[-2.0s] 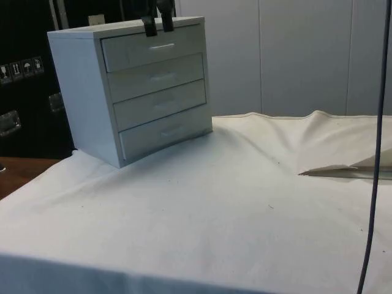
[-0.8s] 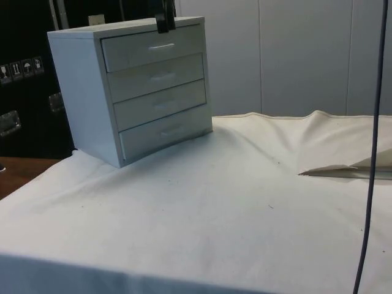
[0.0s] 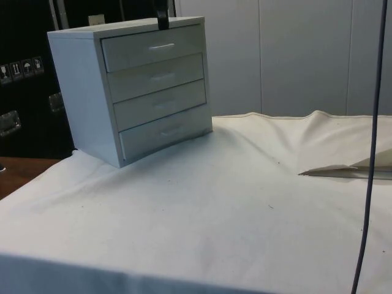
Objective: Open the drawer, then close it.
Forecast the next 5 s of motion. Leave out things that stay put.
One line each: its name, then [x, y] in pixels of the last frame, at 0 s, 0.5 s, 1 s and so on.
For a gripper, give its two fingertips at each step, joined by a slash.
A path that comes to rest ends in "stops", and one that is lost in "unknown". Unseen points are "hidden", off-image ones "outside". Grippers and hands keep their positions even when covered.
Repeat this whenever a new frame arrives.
black robot gripper: [164, 29]/[164, 28] [164, 26]/[166, 31] [161, 25]/[166, 33] [157, 26]/[163, 37] [160, 29]/[168, 44] [160, 37]/[171, 53] [165, 40]/[179, 57] [165, 40]/[180, 58] [162, 40]/[178, 59] [162, 45]/[181, 67] [164, 47]/[176, 64]

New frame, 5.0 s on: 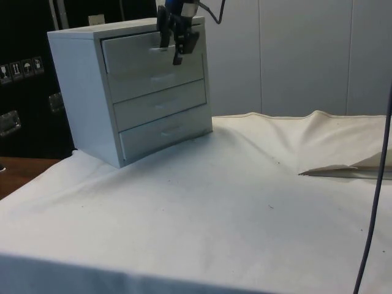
light grey drawer with handle: [153, 49] [155, 46] [157, 44] [158, 48] [160, 51] [163, 51] [167, 52] [170, 53] [171, 54] [173, 56] [171, 59]
black robot gripper: [164, 47]/[176, 64] [166, 47]/[174, 58] [168, 47]/[172, 52] [170, 54]/[174, 57] [174, 57]/[177, 61] [182, 58]/[185, 61] [190, 58]/[194, 61] [196, 59]/[200, 63] [201, 60]/[205, 64] [206, 60]/[210, 65] [197, 52]/[221, 69]

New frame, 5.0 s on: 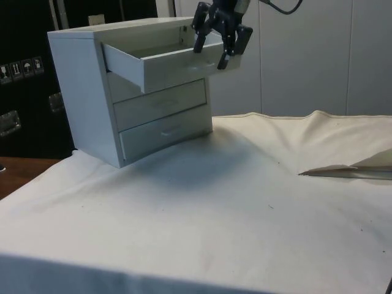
black robot gripper: [197, 52]/[221, 69] [200, 53]/[231, 72] [204, 55]/[236, 75] [210, 66]/[226, 75] [213, 71]/[217, 72] [206, 71]/[210, 72] [203, 72]/[206, 73] [205, 73]/[208, 74] [205, 69]/[209, 70] [203, 64]/[206, 65] [197, 60]/[200, 61]

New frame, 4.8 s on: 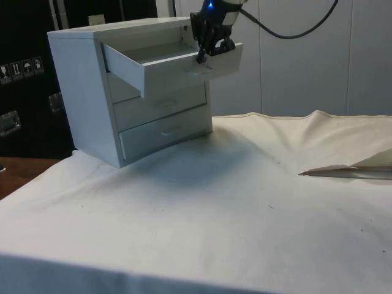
light grey drawer with handle: [171, 61] [170, 59] [169, 56] [167, 53] [164, 50] [160, 49] [156, 48] stops
black robot gripper: [198, 61]/[202, 62] [195, 59]/[198, 60] [192, 53]/[195, 54] [188, 48]/[191, 49] [182, 44]/[185, 45] [174, 42]/[177, 43] [166, 41]/[168, 42] [161, 41]/[164, 42] [166, 41]/[168, 43] [176, 41]/[179, 42] [183, 40]/[186, 42]

